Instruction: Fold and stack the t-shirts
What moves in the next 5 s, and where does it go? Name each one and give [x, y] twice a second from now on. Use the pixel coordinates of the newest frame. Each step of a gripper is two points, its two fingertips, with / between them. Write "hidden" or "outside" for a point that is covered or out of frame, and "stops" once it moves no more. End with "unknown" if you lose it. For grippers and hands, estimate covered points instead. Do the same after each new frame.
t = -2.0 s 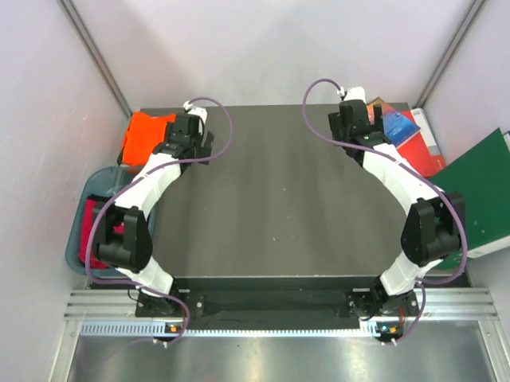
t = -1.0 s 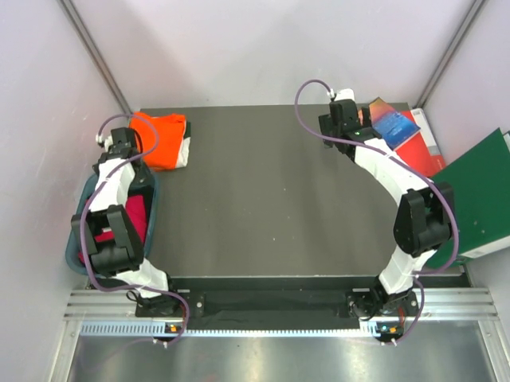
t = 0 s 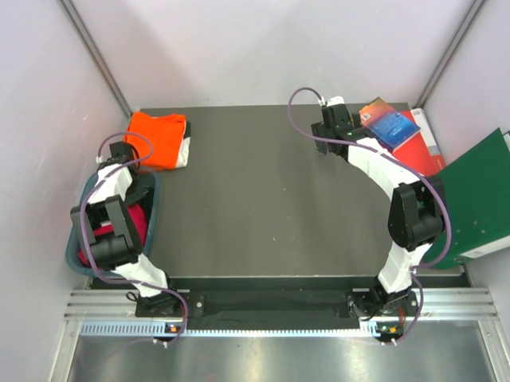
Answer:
crimson red t-shirt: [112, 233] [112, 233] [124, 214] [144, 180] [228, 152] [287, 181] [273, 192] [269, 195] [269, 196] [291, 158] [316, 117]
robot's left gripper: [132, 208]/[138, 204] [128, 208]/[137, 203] [133, 210]/[133, 210] [121, 159]/[121, 159] [244, 126]/[244, 126] [240, 195]/[240, 195] [229, 212]/[229, 212] [229, 214]/[229, 214] [228, 212]/[228, 212] [217, 187]/[225, 188] [201, 169]/[227, 169]
robot's right gripper: [328, 147]/[355, 140] [327, 147]/[353, 140] [327, 147]/[353, 140] [324, 148]/[351, 141] [324, 148]/[351, 142] [342, 150]/[370, 149] [306, 163]/[325, 162] [269, 150]/[286, 149] [266, 172]/[268, 171] [277, 136]/[277, 136] [344, 28]/[344, 28]

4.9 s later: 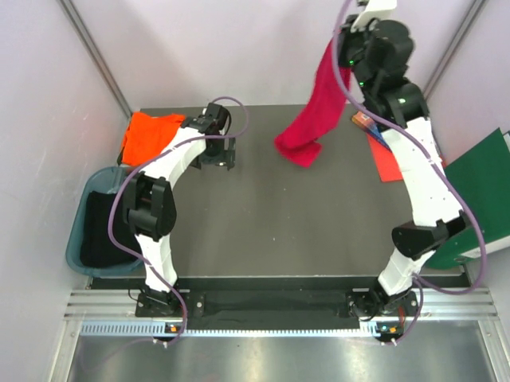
crimson red t-shirt: [319, 111] [291, 157] [269, 186] [265, 192] [265, 192] [265, 192] [265, 192] [267, 187] [274, 182] [274, 190] [259, 201]
robot's left gripper: [201, 168]/[227, 169] [191, 168]/[217, 166] [174, 166]/[200, 160] [204, 184]/[230, 181] [247, 207]/[267, 216] [260, 220]/[277, 232] [262, 226]/[262, 226] [241, 212]/[241, 212] [216, 177]/[216, 177] [177, 164]/[177, 164] [208, 144]/[208, 144]
robot's right gripper: [338, 35]/[338, 35] [253, 103]/[253, 103] [222, 182]/[234, 169] [288, 157]/[311, 153] [304, 171]/[327, 171] [300, 169]/[322, 170] [304, 170]/[317, 169] [317, 168]/[317, 168] [340, 146]/[340, 146] [369, 154]/[369, 154] [327, 160]/[327, 160]

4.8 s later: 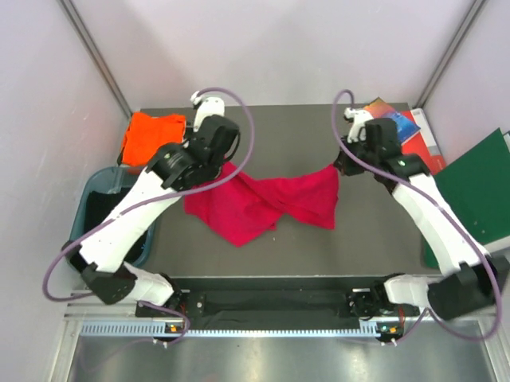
crimson red t-shirt: [259, 202] [260, 200] [261, 198] [261, 197] [263, 196] [281, 204] [282, 214] [280, 217] [278, 205] [265, 216] [257, 230]
robot's left gripper: [203, 148]/[203, 148] [214, 202]/[214, 202] [211, 245]/[211, 245] [212, 246]/[212, 246] [210, 245]/[210, 245] [210, 254]/[210, 254] [202, 223]/[231, 222] [220, 213]/[244, 217] [207, 186]/[207, 186] [198, 251]/[198, 251] [190, 215]/[220, 208]
robot's right gripper: [335, 163]/[335, 163] [309, 166]/[330, 164] [313, 192]/[320, 192] [303, 197]/[308, 197] [305, 184]/[305, 184] [349, 130]/[349, 130] [371, 162]/[371, 162] [367, 165]/[367, 165] [367, 165]/[367, 165] [372, 207]/[372, 207] [360, 214]/[360, 214]

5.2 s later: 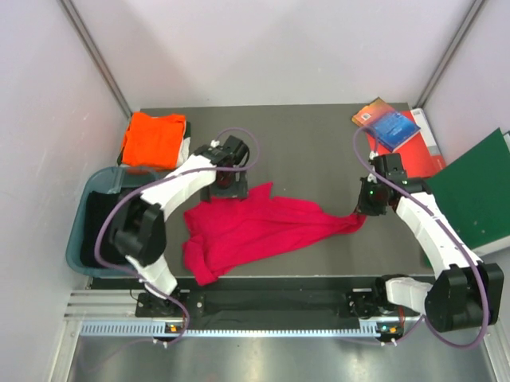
crimson red t-shirt: [257, 230] [257, 230] [257, 230] [256, 230] [257, 230] [262, 236] [263, 237] [263, 237] [261, 233] [255, 201] [260, 182]
robot's left gripper: [212, 202]/[239, 200] [236, 191]/[241, 191] [231, 186]/[231, 186] [206, 198]/[230, 198] [221, 198]/[221, 198] [213, 230]/[213, 230] [194, 222]/[223, 214] [213, 222]/[235, 220] [224, 207]/[224, 207] [188, 142]/[188, 142] [138, 132]/[138, 132]
robot's right gripper: [358, 212]/[358, 212] [357, 208]/[357, 208] [358, 208]/[358, 208] [356, 208]/[356, 208] [356, 208]/[356, 208] [356, 208]/[356, 208] [355, 209]/[355, 209] [353, 208]/[353, 208] [353, 205]/[353, 205] [359, 153]/[359, 153] [395, 138]/[395, 138]

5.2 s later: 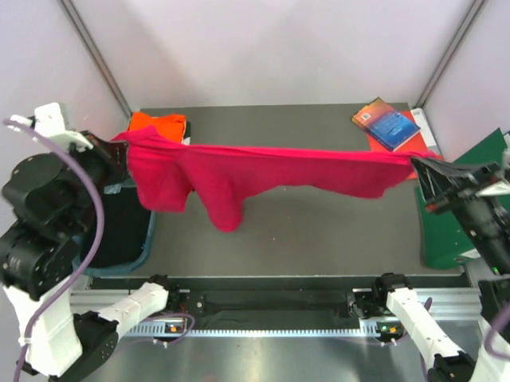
crimson red t-shirt: [261, 175] [271, 191] [275, 196] [273, 196] [274, 203] [276, 212] [276, 213] [276, 213] [274, 212] stops
robot's left gripper: [125, 140]/[125, 140] [153, 94]/[153, 94] [202, 132]/[202, 132] [206, 126]/[206, 126] [199, 149]/[199, 149] [191, 210]/[218, 205] [196, 197]/[222, 192] [197, 195]/[223, 191] [207, 190]/[207, 190] [207, 157]/[207, 157] [194, 181]/[217, 177]
robot's right gripper: [416, 150]/[416, 150] [400, 139]/[400, 139] [350, 141]/[350, 141] [340, 134]/[340, 134] [342, 141]/[342, 141] [338, 161]/[338, 161] [338, 181]/[350, 185] [340, 167]/[355, 171] [341, 168]/[342, 168] [345, 164]/[345, 164] [340, 162]/[351, 165]

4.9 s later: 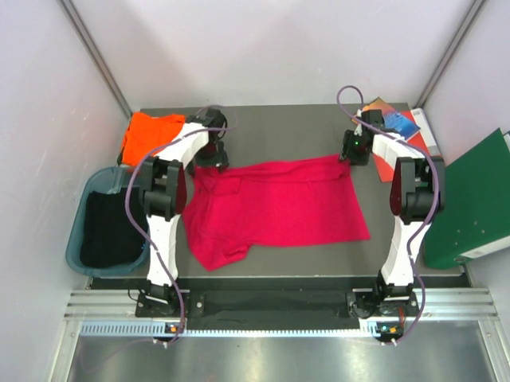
crimson red t-shirt: [273, 208] [273, 208] [273, 208] [273, 208] [273, 209] [273, 209] [273, 210] [269, 208] [264, 203] [261, 198] [260, 197]
robot's left gripper: [194, 177]/[218, 173] [194, 179]/[219, 173] [198, 192]/[215, 188] [212, 182]/[213, 181] [203, 171]/[203, 171] [192, 215]/[200, 213] [186, 192]/[212, 184] [192, 181]/[214, 176] [203, 173]/[203, 173] [199, 160]/[214, 156] [195, 149]/[219, 142]
robot's right gripper: [340, 161]/[351, 164] [341, 161]/[351, 164] [338, 164]/[349, 166] [337, 163]/[348, 166] [337, 163]/[347, 166] [334, 162]/[348, 166] [335, 151]/[358, 157] [333, 158]/[355, 164] [335, 161]/[335, 161] [335, 156]/[336, 156] [329, 147]/[354, 151]

